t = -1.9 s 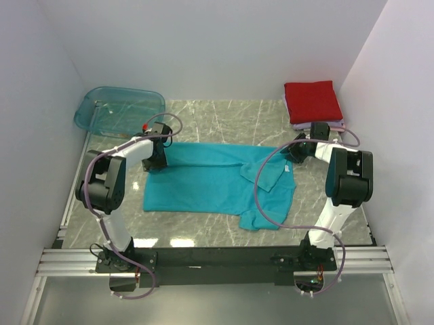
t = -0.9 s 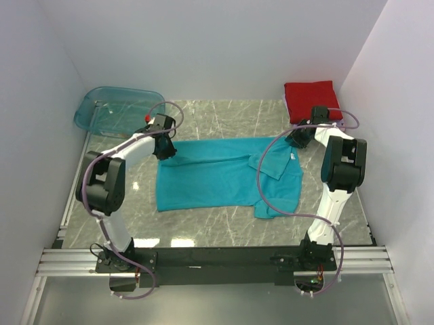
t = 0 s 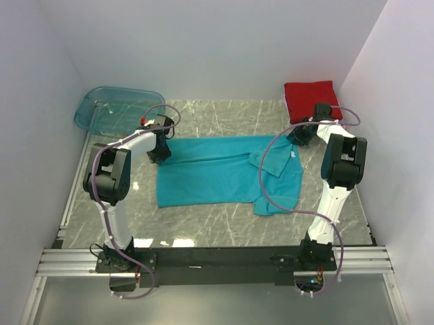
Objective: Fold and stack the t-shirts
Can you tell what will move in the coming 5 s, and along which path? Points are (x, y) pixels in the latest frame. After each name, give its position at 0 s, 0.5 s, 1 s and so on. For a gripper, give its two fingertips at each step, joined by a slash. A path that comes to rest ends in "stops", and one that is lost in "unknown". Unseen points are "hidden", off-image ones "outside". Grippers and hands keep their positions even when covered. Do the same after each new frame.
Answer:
teal t-shirt: (231, 172) (232, 172) (232, 172) (232, 172) (232, 172) (232, 172) (232, 172) (231, 170) (230, 164) stops
robot's left gripper: (156, 162)/(164, 159) (161, 153)/(179, 146) (147, 203)/(164, 195) (153, 209)/(166, 204) (160, 207)/(164, 206) (163, 205)/(163, 205) (162, 203)/(162, 203) (157, 195)/(157, 195) (157, 178)/(157, 178) (158, 171)/(158, 171) (158, 171)/(159, 170)
robot's right gripper: (288, 138)/(292, 142) (291, 136)/(301, 144) (281, 175)/(294, 182) (287, 187)/(299, 194) (290, 197)/(302, 203) (294, 197)/(301, 203) (295, 201)/(295, 201) (298, 192)/(298, 192) (297, 174)/(297, 174) (295, 165)/(295, 165) (294, 165)/(294, 165)

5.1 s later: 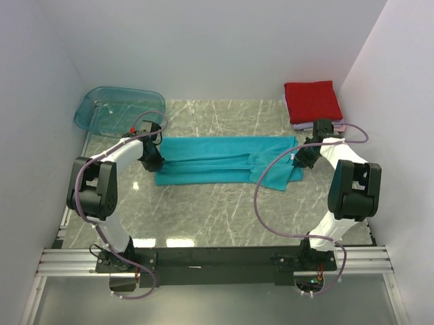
robot's left gripper: (156, 170)/(159, 169) (139, 169)/(158, 158) (128, 178)/(149, 167) (127, 176)/(148, 165) (127, 176)/(148, 165) (127, 175)/(148, 165) (127, 176)/(148, 165) (127, 177)/(149, 166) (134, 178)/(154, 167) (156, 168)/(171, 158) (159, 182)/(172, 173)
robot's right gripper: (294, 165)/(294, 165) (285, 155)/(294, 159) (277, 188)/(286, 192) (276, 186)/(282, 190) (280, 189)/(280, 189) (279, 158)/(279, 158) (273, 141)/(273, 141) (271, 134)/(271, 135) (278, 143)/(283, 147) (292, 165)/(295, 170) (300, 169)/(303, 174)

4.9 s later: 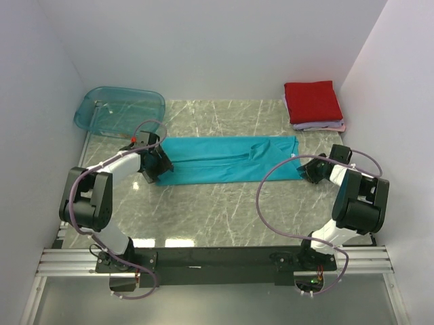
teal t-shirt: (229, 160) (228, 163) (227, 164) (227, 164) (227, 164) (227, 164) (227, 164) (227, 164) (227, 164) (226, 163) (219, 169)
robot's left gripper: (160, 180)/(173, 171) (152, 185)/(168, 172) (141, 172)/(160, 162) (141, 173)/(160, 162) (141, 172)/(160, 162) (142, 172)/(160, 162) (142, 172)/(161, 162) (145, 172)/(164, 163) (174, 148)/(192, 144) (170, 164)/(187, 162) (175, 193)/(192, 188)
robot's right gripper: (299, 169)/(301, 174) (301, 165)/(305, 170) (257, 150)/(263, 152) (241, 149)/(247, 151) (234, 151)/(240, 153) (240, 146)/(246, 148) (237, 158)/(242, 160) (235, 155)/(241, 158) (266, 161)/(273, 166) (267, 169)/(274, 174) (254, 145)/(261, 150)

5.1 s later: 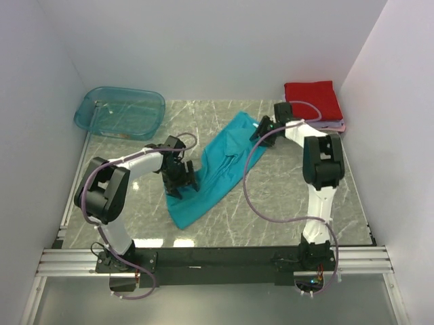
teal t-shirt: (217, 171) (222, 167) (224, 165) (224, 165) (224, 165) (226, 168) (225, 173) stops
robot's left gripper: (182, 198)/(198, 192) (205, 193)/(218, 180) (195, 206)/(206, 189) (147, 179)/(161, 163) (126, 175)/(145, 163) (124, 175)/(143, 163) (131, 177)/(151, 165) (164, 205)/(185, 201) (178, 218)/(197, 217) (178, 222)/(197, 220) (183, 222)/(191, 222)
robot's right gripper: (250, 140)/(257, 144) (242, 124)/(248, 129) (247, 129)/(256, 133) (200, 179)/(206, 175) (192, 198)/(195, 194) (198, 219)/(200, 214) (204, 225)/(207, 217) (236, 220)/(247, 215) (243, 230)/(253, 229) (241, 234)/(248, 233) (242, 233)/(242, 233)

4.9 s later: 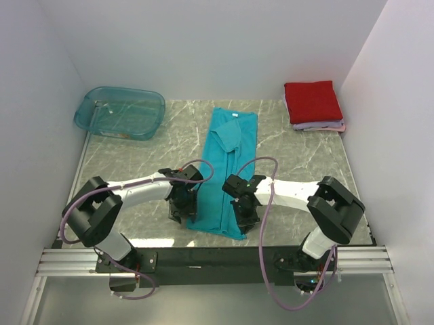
teal t-shirt: (225, 173) (225, 173) (227, 164) (228, 155) (229, 148) (229, 148) (229, 148) (230, 147) (230, 149) (228, 152) (228, 153)
robot's left gripper: (182, 222)/(194, 222) (191, 222)/(191, 222) (199, 169)/(199, 169) (201, 148)/(201, 148) (204, 146)/(204, 146) (194, 145)/(210, 144) (203, 154)/(212, 152) (208, 173)/(215, 171) (210, 177)/(216, 174) (208, 182)/(214, 179) (208, 182)/(214, 179)
robot's right gripper: (242, 233)/(243, 233) (241, 227)/(241, 227) (247, 187)/(247, 187) (252, 160)/(252, 160) (254, 156)/(254, 156) (251, 152)/(257, 153) (236, 155)/(237, 155) (231, 165)/(232, 165) (240, 132)/(241, 132) (229, 159)/(231, 159) (225, 165)/(227, 165)

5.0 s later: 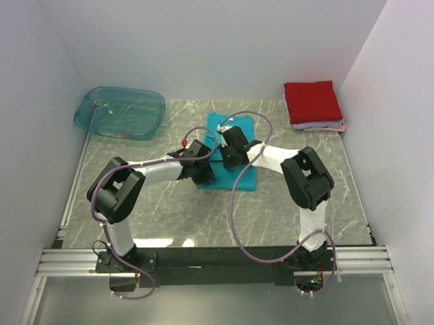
robot's left gripper: (208, 182)/(214, 179) (208, 183)/(215, 180) (202, 175)/(215, 169) (198, 182)/(204, 178) (197, 167)/(203, 163) (201, 154)/(206, 151) (191, 151)/(202, 144) (186, 176)/(203, 171) (190, 188)/(201, 186) (194, 190)/(201, 189) (197, 191)/(199, 190)
robot's right gripper: (225, 165)/(227, 165) (229, 133)/(231, 132) (236, 147)/(240, 147) (239, 179)/(242, 181) (242, 163)/(244, 165) (244, 152)/(245, 154) (250, 147)/(253, 151) (253, 170)/(261, 173) (251, 188)/(261, 190) (250, 191)/(259, 192) (248, 192)/(256, 193)

